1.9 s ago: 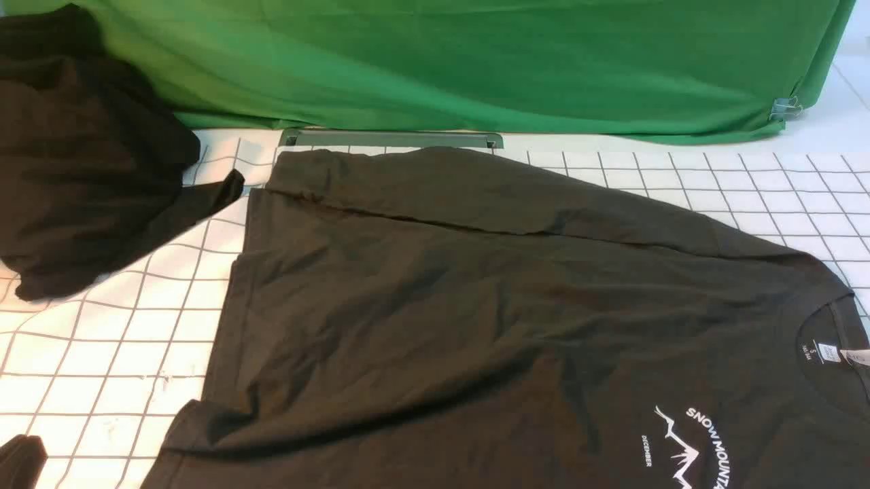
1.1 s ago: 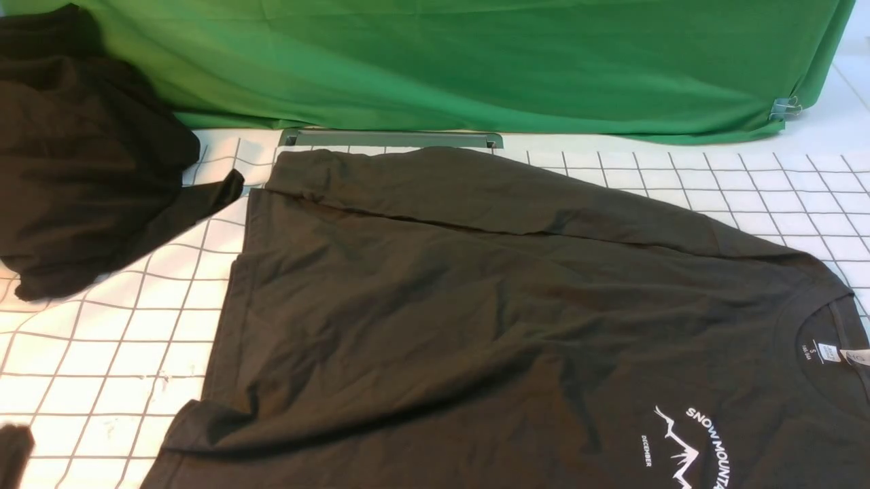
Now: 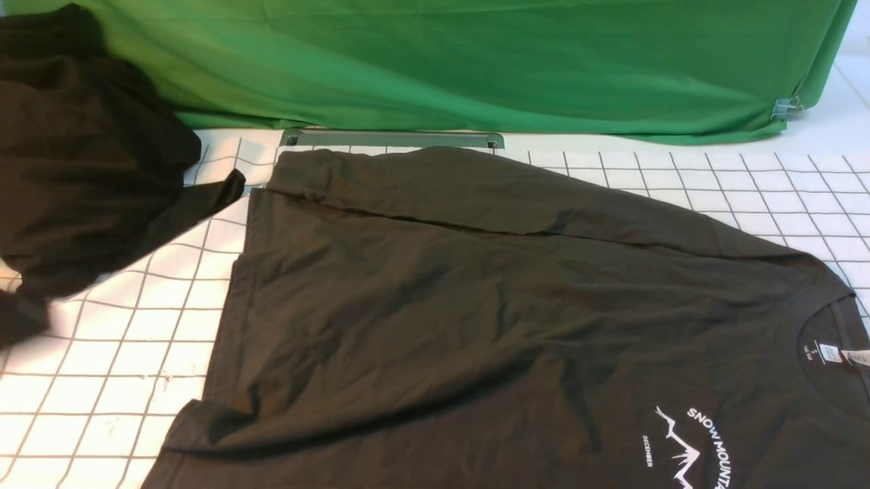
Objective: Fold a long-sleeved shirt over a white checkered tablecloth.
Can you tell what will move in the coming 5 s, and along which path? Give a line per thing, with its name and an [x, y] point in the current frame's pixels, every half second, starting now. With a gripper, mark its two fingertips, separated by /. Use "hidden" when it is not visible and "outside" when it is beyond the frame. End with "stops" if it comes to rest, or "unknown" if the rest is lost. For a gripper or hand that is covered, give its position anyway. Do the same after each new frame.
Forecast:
robot's left gripper: [36, 319]/[37, 319] outside outside outside [190, 396]/[193, 397] [273, 157]/[276, 158] [305, 189]/[310, 191] [231, 222]/[269, 237] [134, 451]/[147, 454] outside outside
robot's right gripper: outside outside [858, 364]/[860, 363] [859, 351]/[861, 350] [859, 348]/[861, 347] [857, 346]/[861, 345] [849, 364]/[854, 362] [808, 450]/[813, 447] [805, 443]/[810, 441] [803, 429]/[808, 427] [804, 443]/[810, 441]

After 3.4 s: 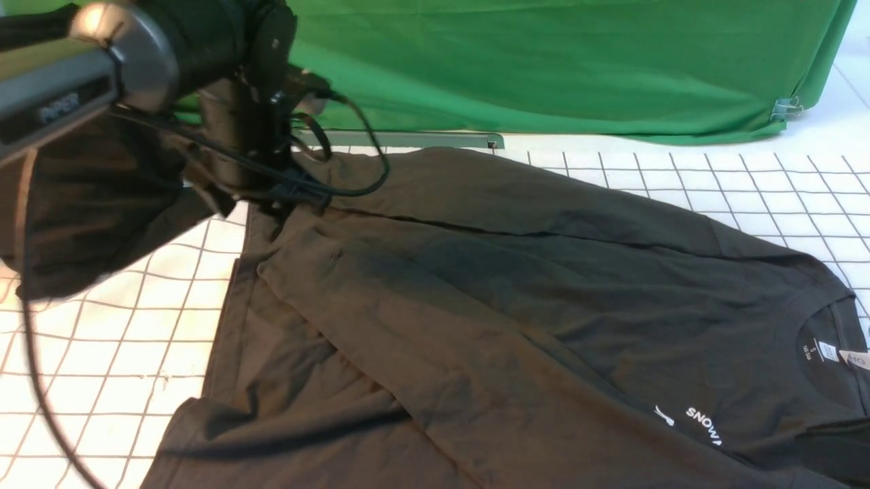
robot's left gripper: [234, 210]/[275, 228] [149, 434]/[156, 436] outside outside outside outside outside outside outside outside outside
robot's right gripper: [808, 449]/[813, 447] [805, 445]/[811, 442] [803, 429]/[808, 427] [803, 436]/[809, 433] outside outside outside [587, 433]/[598, 424] outside outside outside

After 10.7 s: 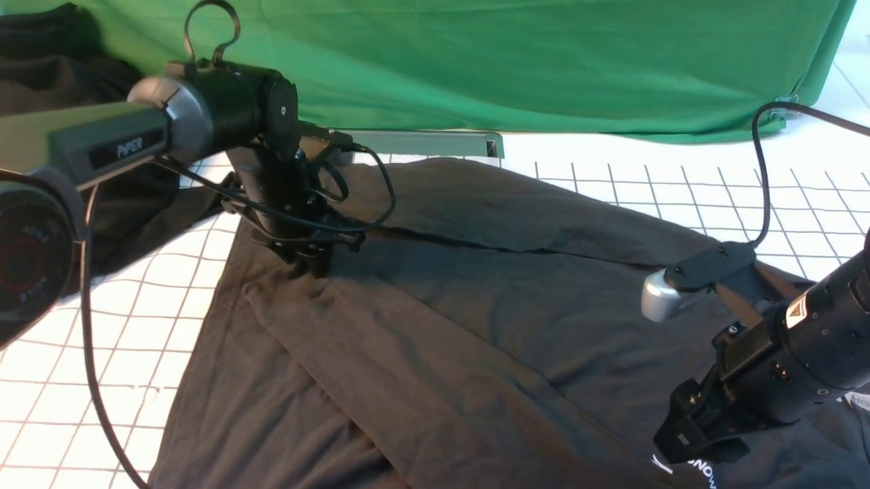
robot's left gripper: [303, 263]/[322, 269] [281, 186]/[284, 187] [257, 170]/[260, 171] [222, 173]/[262, 183] [400, 454]/[403, 455] outside outside outside outside outside outside
robot's right gripper: [665, 446]/[705, 421] [704, 432]/[750, 413] [715, 449]/[761, 429] [712, 443]/[758, 423] [706, 428]/[751, 408] [706, 427]/[751, 406] [705, 424]/[750, 402] [710, 442]/[750, 417] [705, 452]/[744, 427] stops

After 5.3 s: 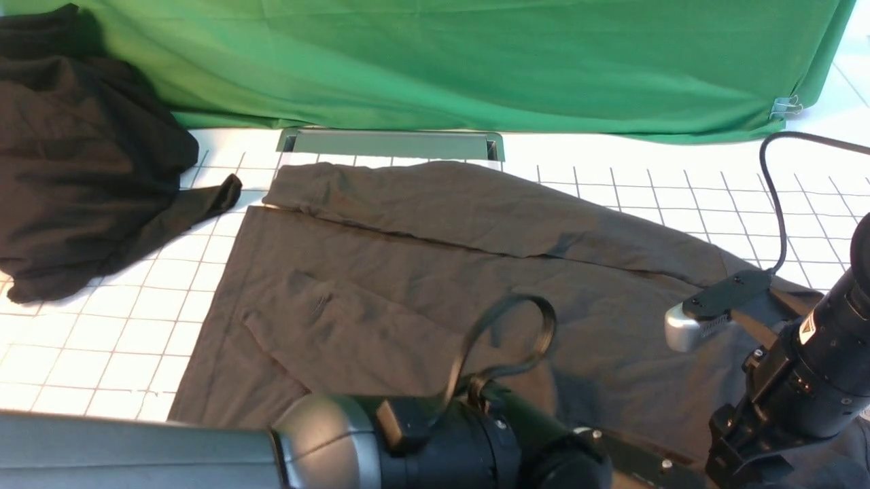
robot's left gripper: outside outside outside outside outside [446, 347]/[468, 356] [270, 178]/[284, 176] [262, 190]/[299, 187] [295, 194]/[298, 193] [289, 119]/[292, 119] [232, 233]/[236, 233]
robot's right gripper: [718, 478]/[756, 452] [719, 477]/[756, 449] outside outside outside [782, 413]/[785, 411] [771, 409]/[772, 408] [770, 409]/[772, 408] [767, 403]/[770, 401] [756, 382]/[760, 379] [752, 376]/[759, 372]

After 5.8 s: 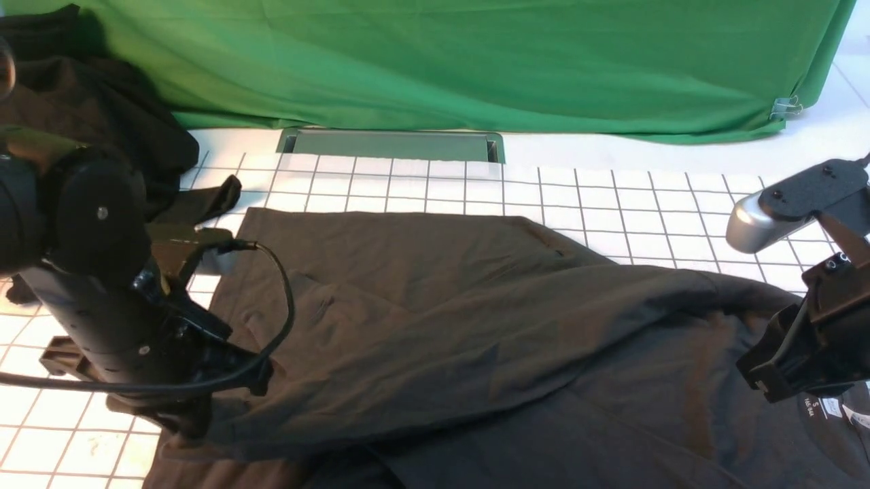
dark long-sleeved shirt: [503, 374] [503, 374] [503, 374] [503, 374] [503, 373] [503, 372] [503, 371] [505, 329] [509, 307] stops
robot's left gripper: [187, 420]/[201, 421] outside outside outside outside outside outside [176, 226]/[181, 225] [240, 188]/[243, 188] [202, 168]/[251, 167] [317, 201]/[318, 201]
robot's right gripper: [748, 372]/[758, 366] [749, 376]/[760, 369] [749, 377]/[761, 370] [742, 477]/[750, 463] outside outside outside [673, 279]/[675, 275] [589, 232]/[593, 226] [633, 211]/[671, 182] [775, 328]/[804, 319]

